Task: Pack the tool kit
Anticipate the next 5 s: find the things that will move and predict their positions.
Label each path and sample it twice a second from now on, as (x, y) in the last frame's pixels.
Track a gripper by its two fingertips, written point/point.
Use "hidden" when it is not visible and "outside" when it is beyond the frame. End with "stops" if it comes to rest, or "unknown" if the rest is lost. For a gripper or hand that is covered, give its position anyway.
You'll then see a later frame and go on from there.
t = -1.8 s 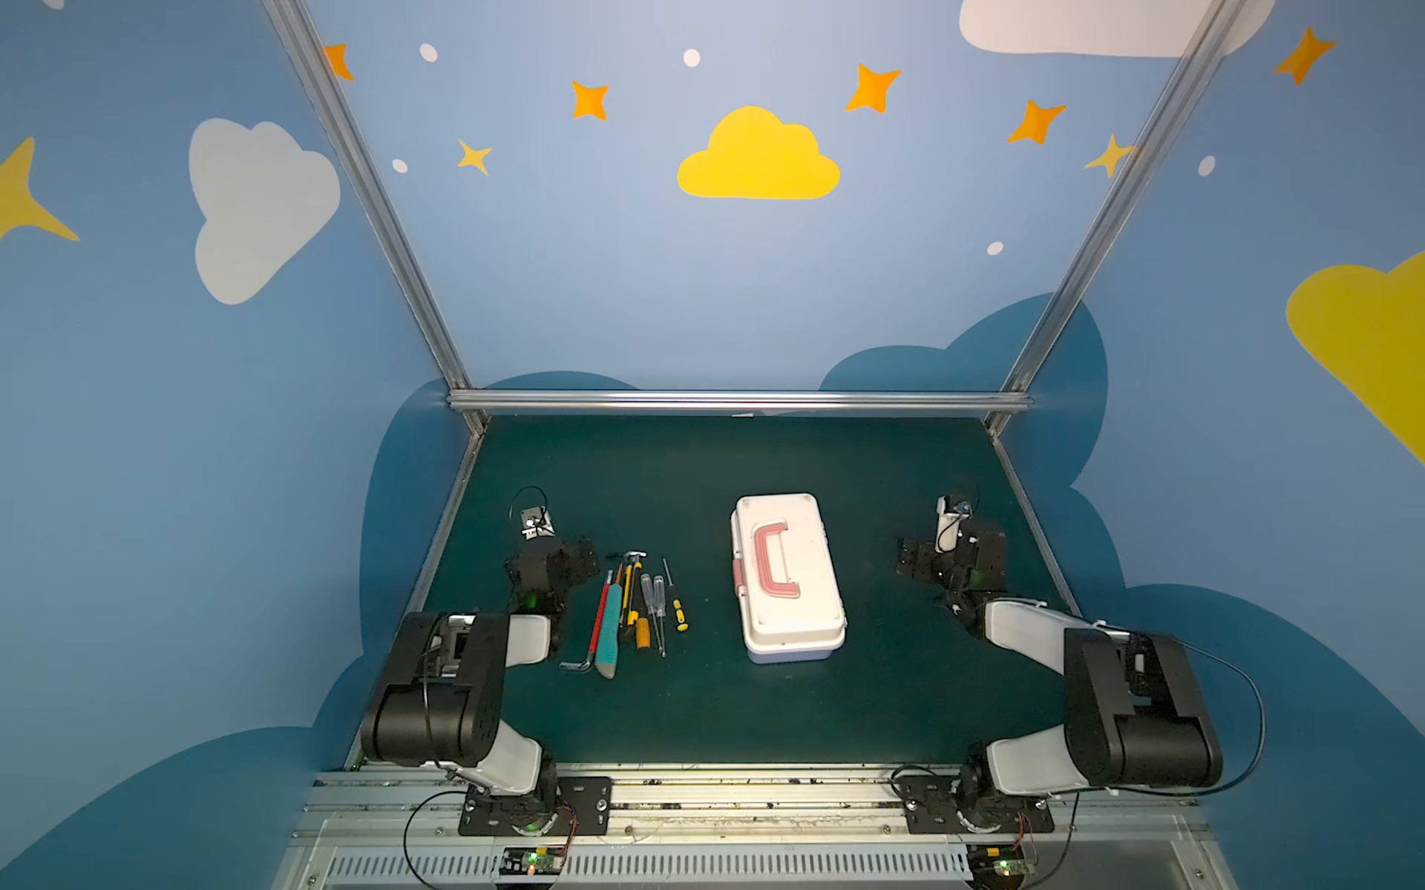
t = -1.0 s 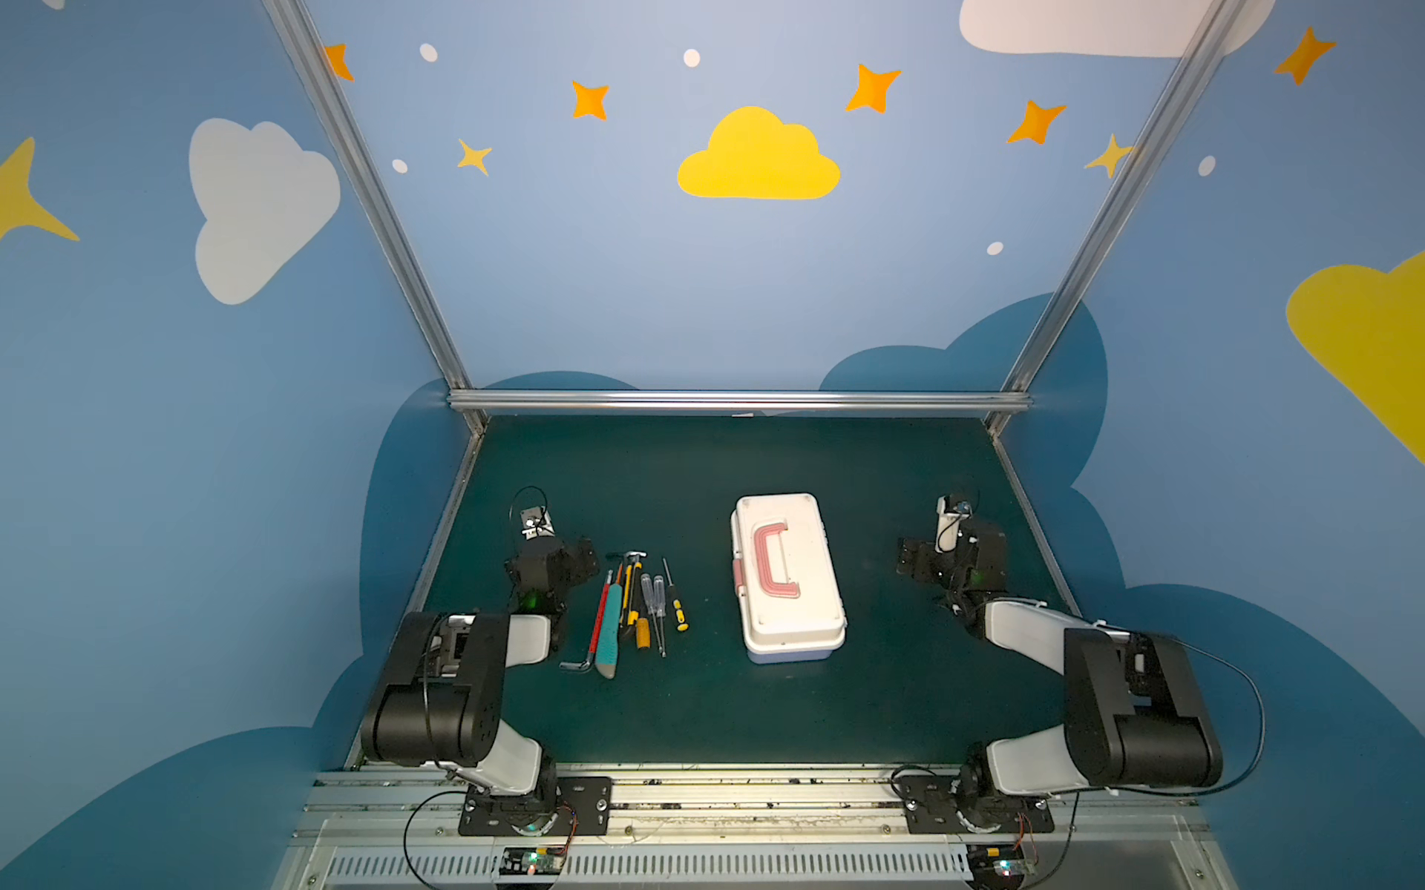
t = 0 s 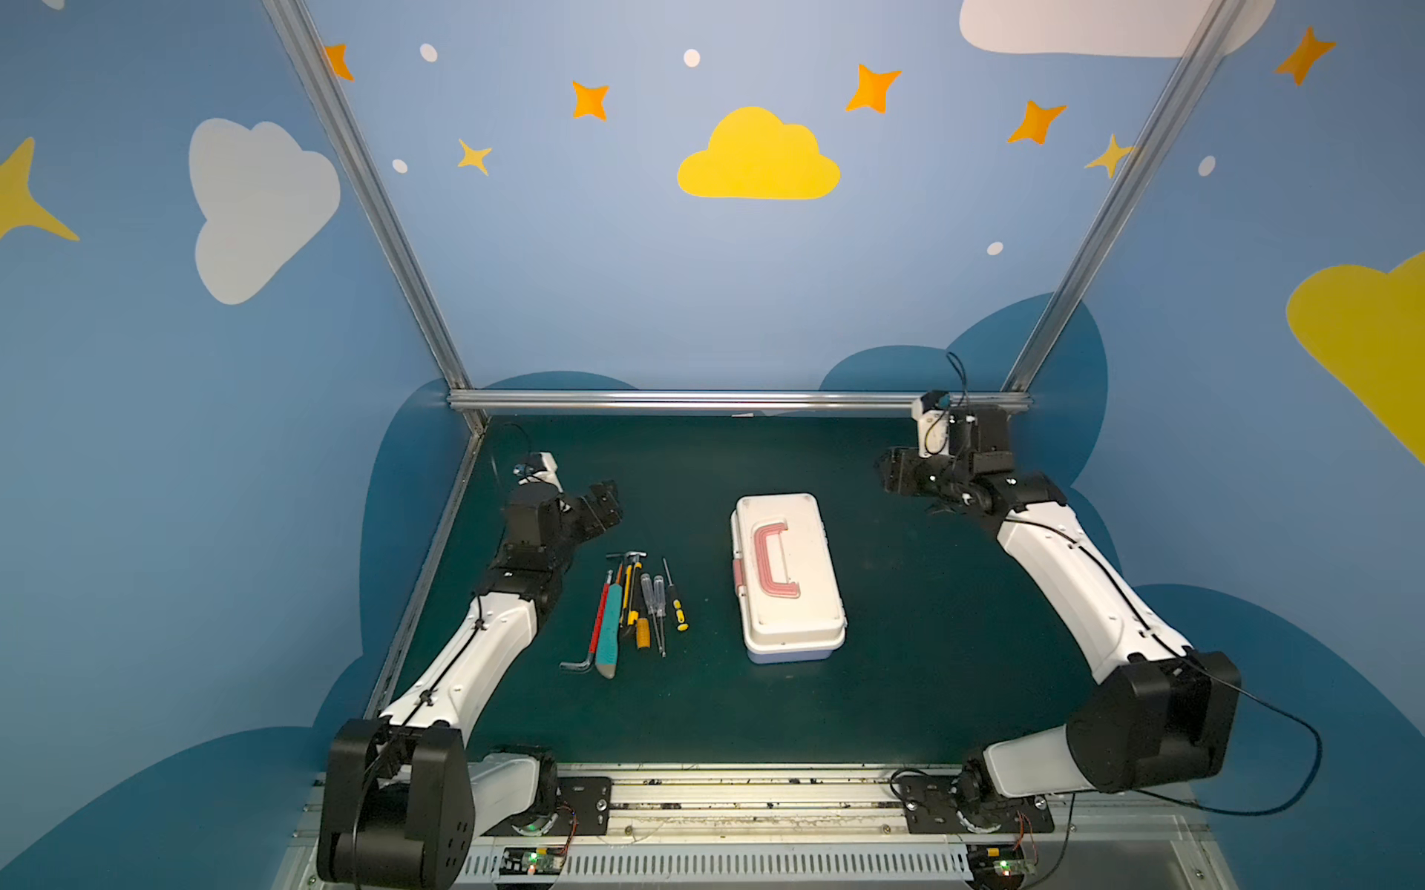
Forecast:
left gripper: (612, 483)/(621, 516) (688, 538)/(692, 567) (712, 550)/(715, 578) (735, 561)/(737, 587) (737, 558)/(739, 585) (742, 565)/(742, 590) stops
right gripper: (884, 454)/(880, 485) (762, 541)/(759, 567) (756, 545)/(753, 572) (753, 550)/(750, 576) (757, 558)/(759, 570) (765, 557)/(767, 568) (779, 555)/(781, 567) (771, 547)/(775, 569) (757, 547)/(761, 569) (756, 552)/(758, 568) (774, 554)/(776, 570)

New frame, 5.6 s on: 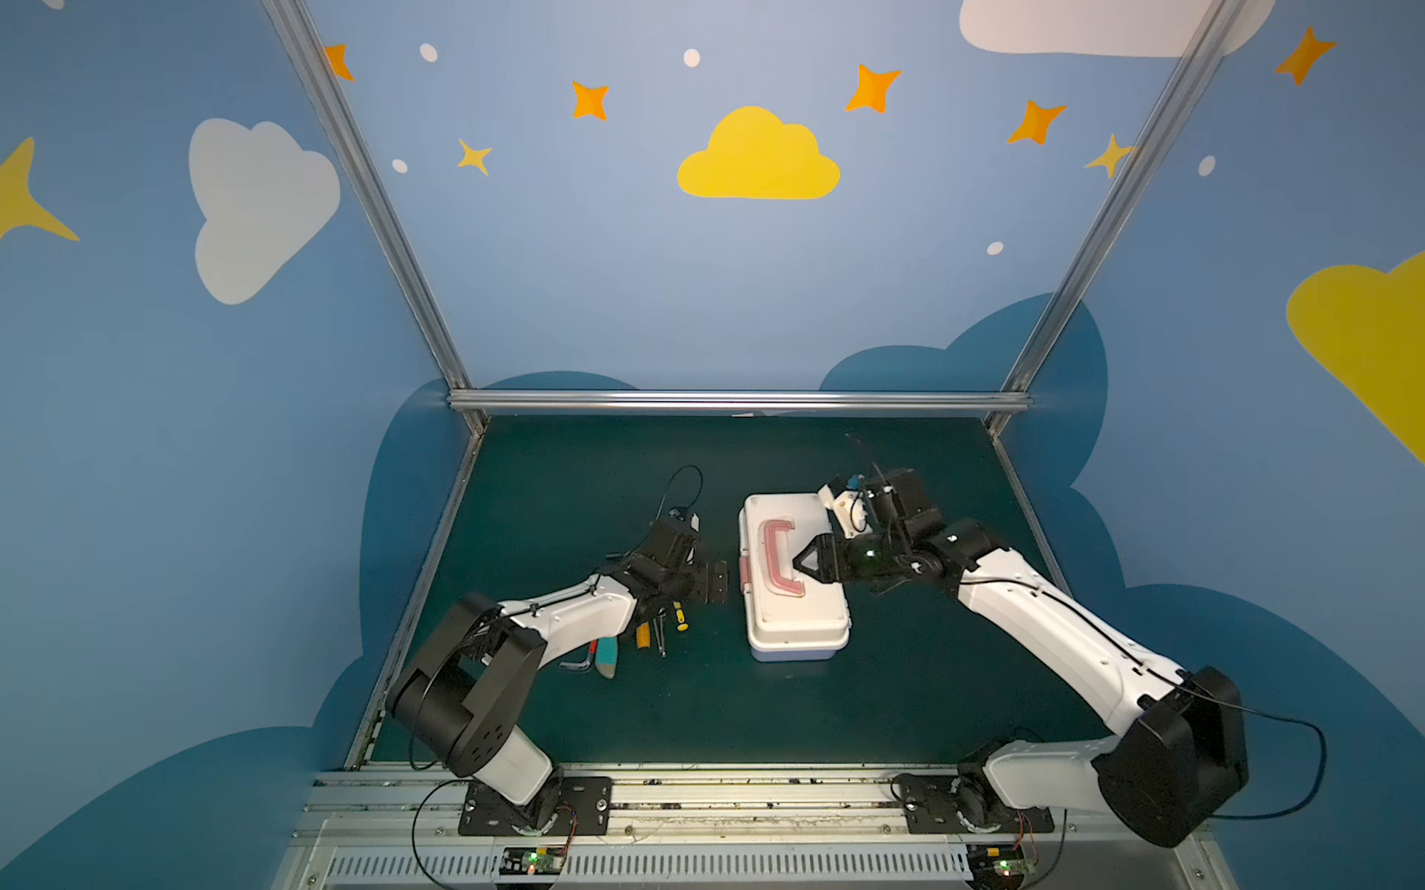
left gripper: (726, 565)/(726, 601) (726, 570)/(726, 607) (721, 572)/(721, 612) (721, 572)/(721, 612) (721, 574)/(721, 610) (726, 570)/(726, 603) (730, 567)/(730, 596) (708, 547)/(711, 576) (703, 536)/(708, 566) (741, 524)/(745, 551) (799, 506)/(803, 528)
right gripper: (795, 556)/(797, 572) (748, 558)/(770, 570) (753, 572)/(777, 578) (753, 573)/(776, 580) (768, 570)/(790, 574) (806, 558)/(835, 563) (793, 556)/(822, 563) (793, 547)/(814, 557) (791, 538)/(802, 547) (814, 541)/(820, 551) (854, 554)/(858, 565)

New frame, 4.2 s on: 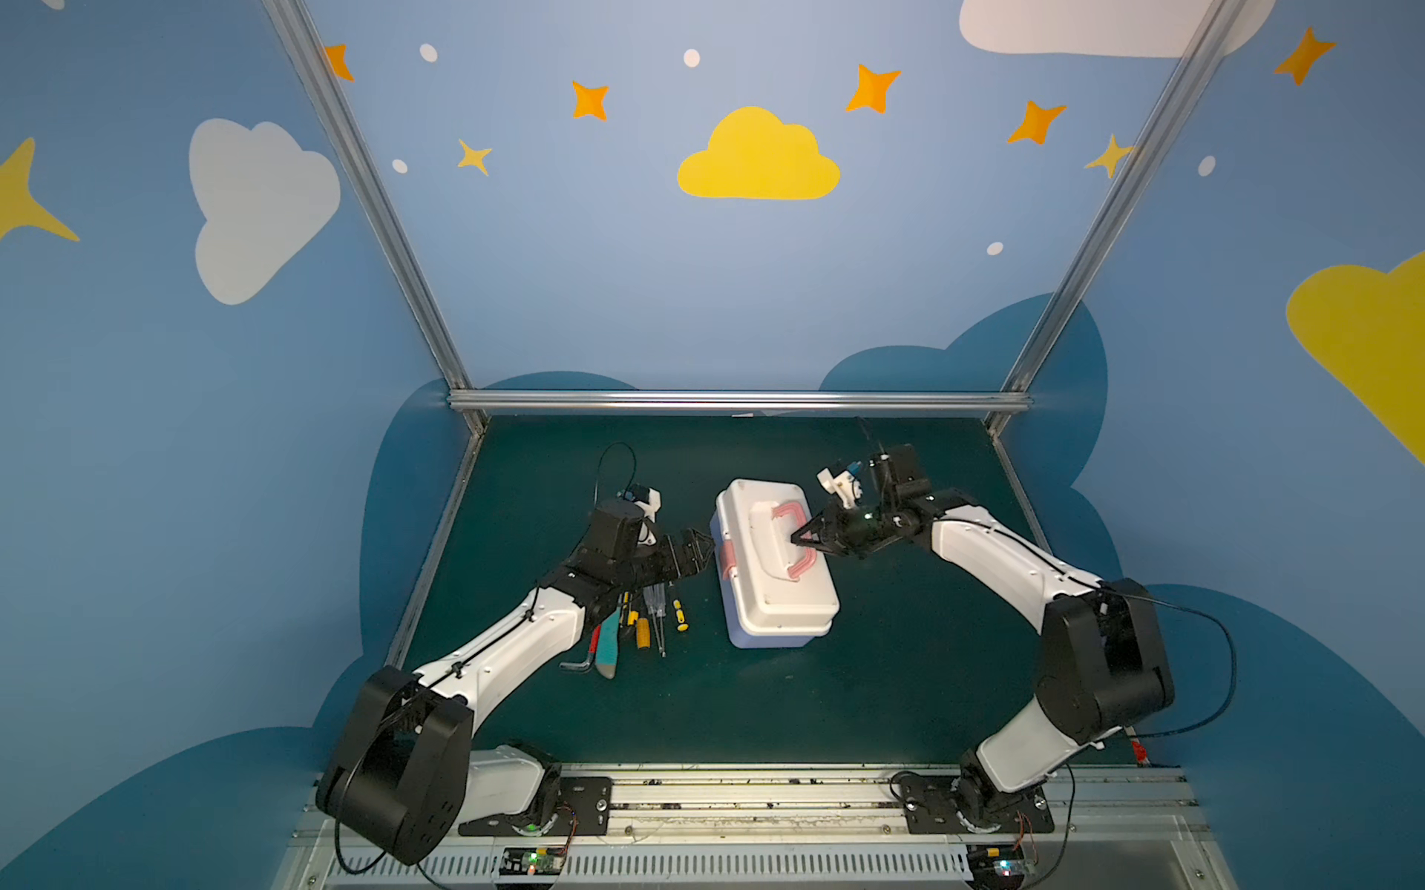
white and blue toolbox with pink handle: (775, 563) (801, 568) (821, 572) (821, 572) (824, 572) (819, 569) (807, 566) (795, 581) (789, 570) (793, 563) (799, 561)
left gripper: (706, 534)/(710, 565) (764, 517)/(768, 542) (811, 507)/(816, 527) (819, 514)/(825, 532) (832, 514)/(836, 531) (808, 509)/(813, 526) (761, 501)/(765, 519) (715, 536)/(719, 567) (709, 550)/(712, 582) (718, 555)/(719, 583) (733, 556)/(733, 581)
right gripper: (790, 534)/(797, 543) (830, 546)/(835, 556) (860, 556)/(865, 567) (857, 554)/(862, 565) (863, 555)/(867, 568) (857, 551)/(862, 564) (841, 543)/(846, 554) (802, 550)/(808, 561) (800, 536)/(806, 546) (813, 528)/(817, 537) (828, 525)/(830, 534)

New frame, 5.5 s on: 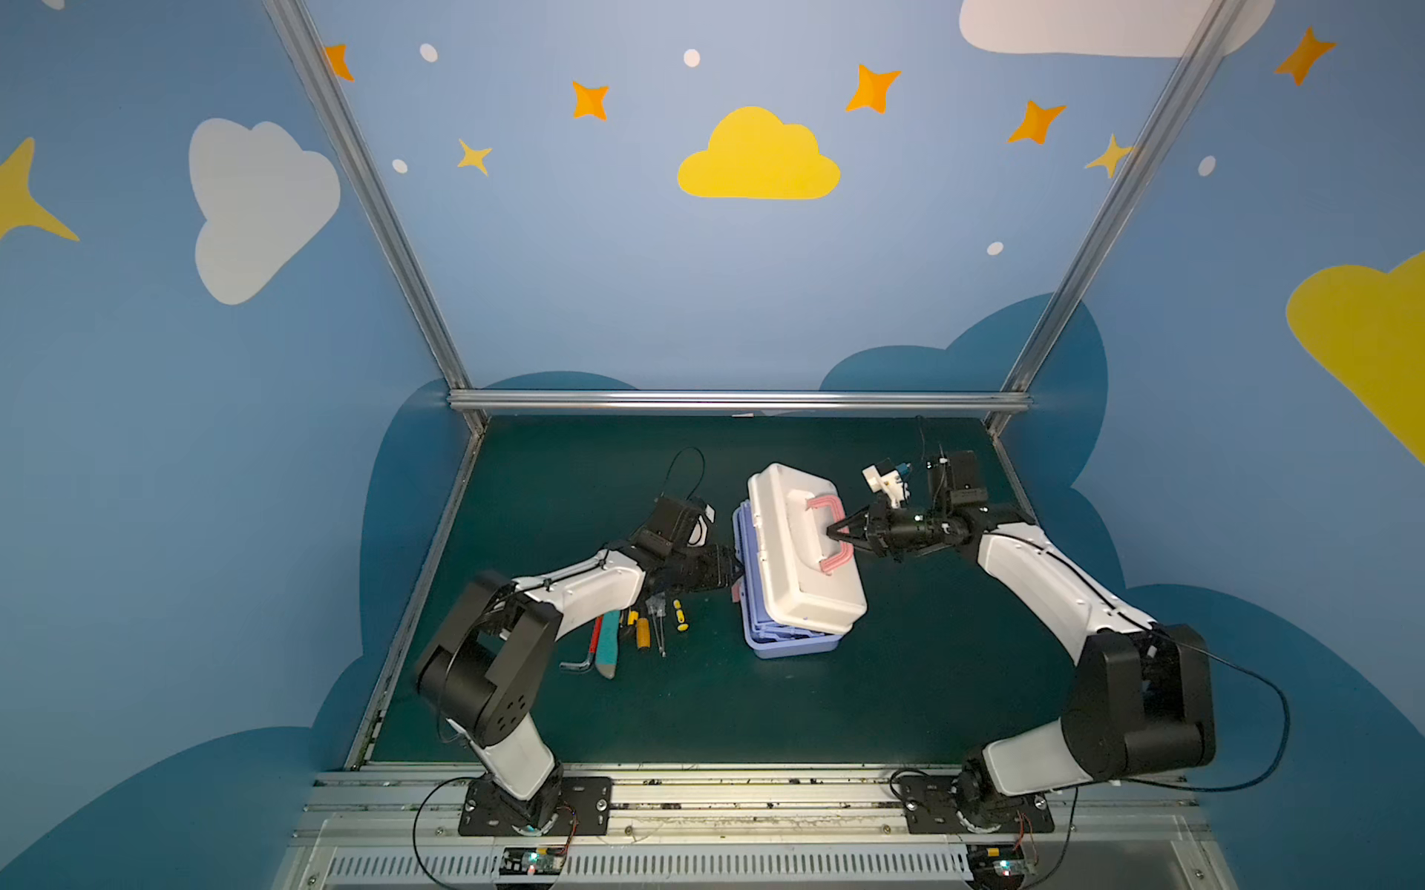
white and blue toolbox with pink handle: (799, 561) (799, 561) (813, 564) (827, 570) (841, 576) stops
black and yellow screwdriver: (675, 599) (675, 599) (675, 599) (675, 599) (675, 599) (675, 599) (675, 599) (713, 572) (762, 540) (809, 515) (848, 537)
left gripper: (739, 558)/(739, 581) (741, 558)/(741, 581) (738, 545)/(739, 569) (728, 523)/(729, 551) (718, 502)/(720, 533) (609, 556)/(616, 583) (580, 585)/(586, 610) stops
right gripper: (828, 525)/(830, 534) (830, 525)/(833, 534) (853, 530)/(859, 543) (834, 535)/(846, 555) (814, 540)/(834, 567) (692, 585)/(717, 589) (668, 615)/(690, 611) (711, 594)/(726, 593) (762, 567)/(776, 568) (811, 545)/(824, 549) (845, 560)/(860, 564)

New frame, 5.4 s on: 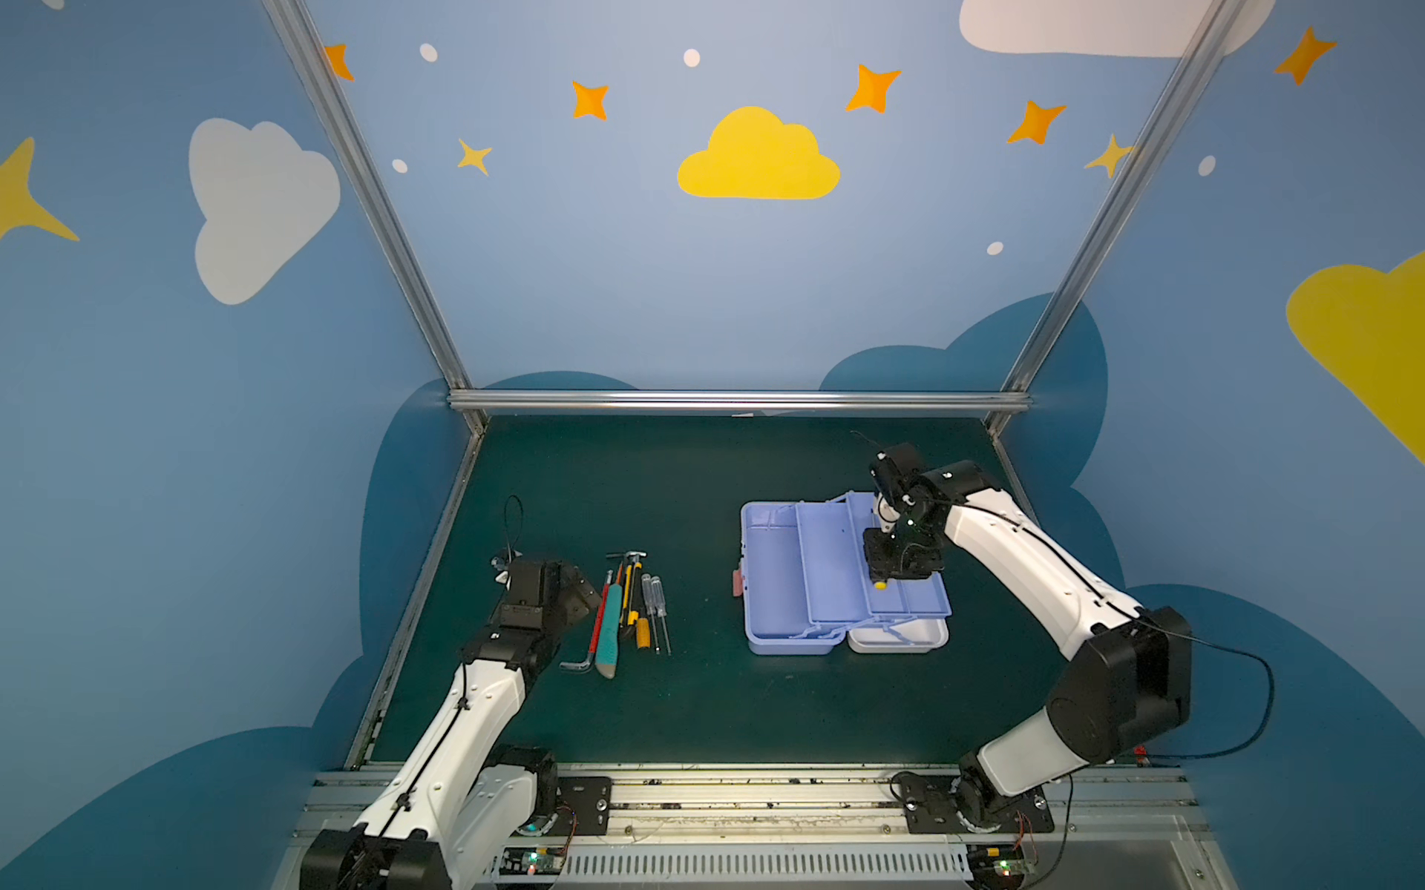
clear-handled screwdriver: (661, 612) (661, 612) (661, 612) (661, 612) (671, 610) (692, 604) (780, 557) (849, 556) (874, 561) hidden hidden
right gripper: (871, 572)/(886, 574) (765, 570)/(787, 574) (701, 580)/(723, 583) (658, 594)/(680, 595) (662, 602)/(677, 600) (681, 595)/(694, 593) (770, 548)/(784, 548) (840, 542)/(855, 544) (859, 540)/(883, 544) (757, 558)/(782, 561) (660, 581)/(683, 582)

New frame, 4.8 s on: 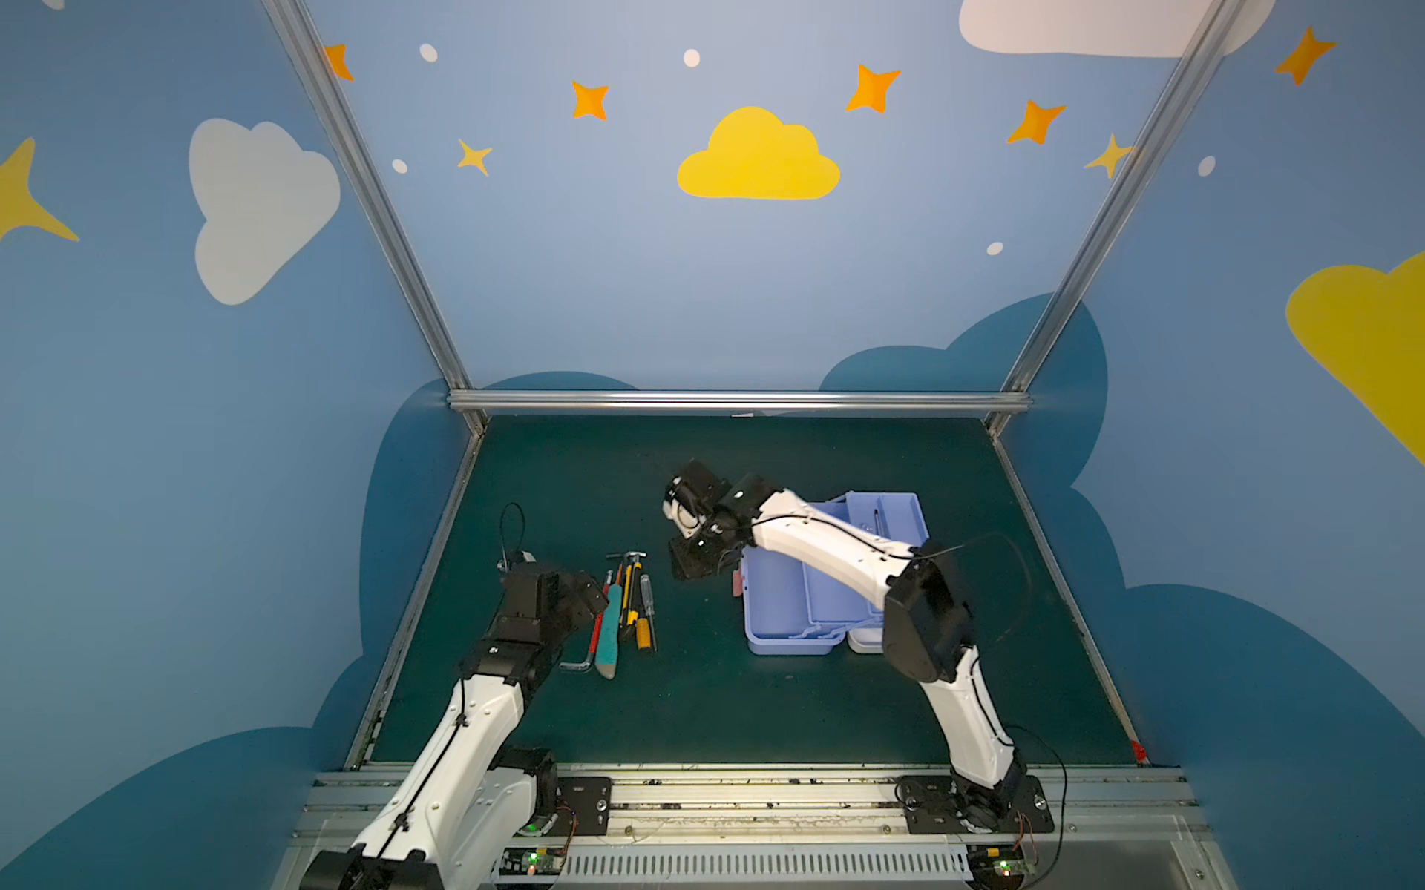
clear-handled screwdriver: (650, 607) (650, 607) (655, 609) (681, 589) (717, 558) (884, 536) (913, 557) stops
right gripper: (677, 574)/(699, 576) (641, 590)/(663, 590) (646, 600)/(662, 598) (670, 583)/(684, 580) (704, 554)/(717, 550) (873, 526)/(887, 526) (900, 541)/(918, 541) (871, 533)/(898, 535) (677, 578)/(701, 581) (630, 605)/(655, 605) (630, 621)/(650, 619)

